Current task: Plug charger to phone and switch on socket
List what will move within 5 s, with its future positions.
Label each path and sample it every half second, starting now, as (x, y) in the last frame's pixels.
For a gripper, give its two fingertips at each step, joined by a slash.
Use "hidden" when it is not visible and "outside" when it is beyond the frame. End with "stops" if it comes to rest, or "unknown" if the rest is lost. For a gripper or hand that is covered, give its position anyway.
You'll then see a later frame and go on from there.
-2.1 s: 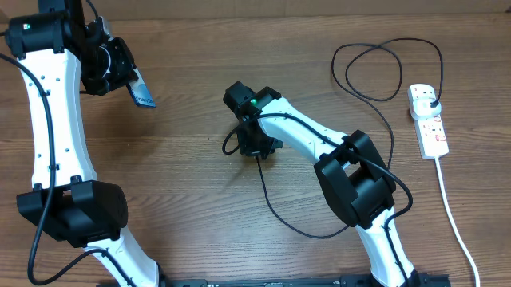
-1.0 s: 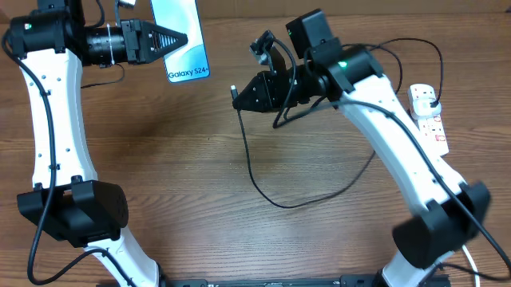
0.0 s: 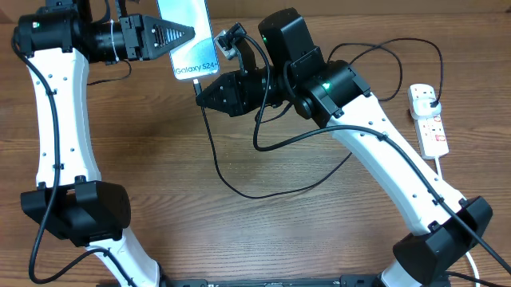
Galaxy smartphone: (187, 33) (188, 32) (188, 32) (188, 32) (188, 32) (187, 31) (186, 31) (199, 55) (221, 100) (227, 124) (227, 127)
black charger cable plug: (198, 89) (201, 88) (202, 87) (202, 86) (201, 85) (200, 85) (200, 84) (208, 103) (224, 139) (227, 158) (227, 160)
robot's left gripper: (192, 31)/(192, 31) (192, 30)/(192, 30) (192, 30)/(192, 30) (192, 30)/(192, 30) (192, 31)/(192, 30) (192, 30)/(192, 30) (192, 30)/(192, 30) (191, 50)/(192, 50) (227, 104)/(228, 104) (230, 127)/(233, 126) (192, 136)/(225, 127)
robot's right gripper: (201, 101)/(201, 101) (206, 99)/(206, 99) (205, 99)/(205, 99) (205, 99)/(205, 99) (204, 98)/(204, 98) (204, 97)/(204, 97) (202, 95)/(202, 95) (198, 107)/(225, 103) (240, 120)/(279, 118) (244, 121)/(284, 118) (287, 112)/(328, 117)

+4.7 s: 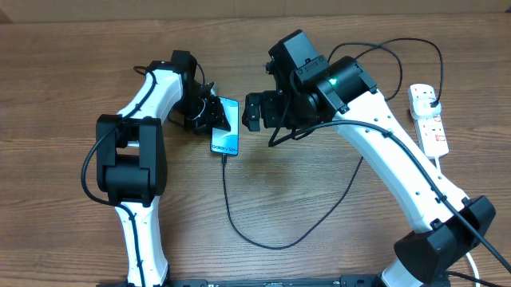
robot's left gripper: (218, 133)/(229, 129) (174, 123)/(207, 113) (125, 55)/(171, 43) stops
robot's right gripper: (247, 122)/(288, 119) (356, 92)/(395, 110) (473, 87)/(504, 120) (449, 111)/(479, 137) (445, 114)/(473, 139) (443, 117)/(471, 142) (442, 117)/(470, 143) (440, 117)/(466, 143) (437, 119)/(462, 146) (451, 118)/(479, 148) (402, 133)/(444, 155)

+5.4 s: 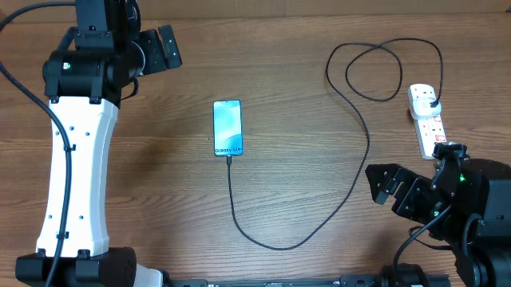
robot's left gripper: (127, 57)/(172, 45) (127, 57)/(172, 46) (127, 58)/(172, 46) (127, 58)/(172, 46) (127, 57)/(172, 46) (127, 58)/(172, 46) (127, 60)/(172, 48) (125, 123)/(170, 112) (115, 195)/(162, 185) (125, 169)/(173, 171) (121, 171)/(164, 164)
robot's right gripper: (369, 170)/(408, 184) (360, 152)/(400, 155) (351, 163)/(392, 149) (354, 163)/(397, 150) (352, 166)/(394, 156) stops

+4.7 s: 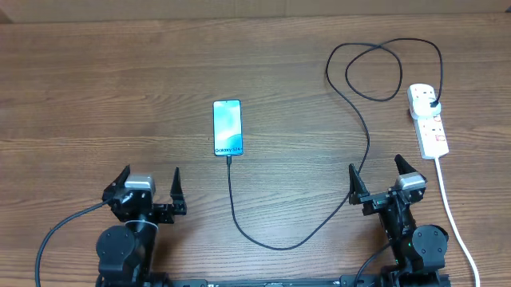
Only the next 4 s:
robot's left gripper: (129, 168)/(176, 169) (124, 172)/(165, 164) (130, 170)/(173, 167) stops

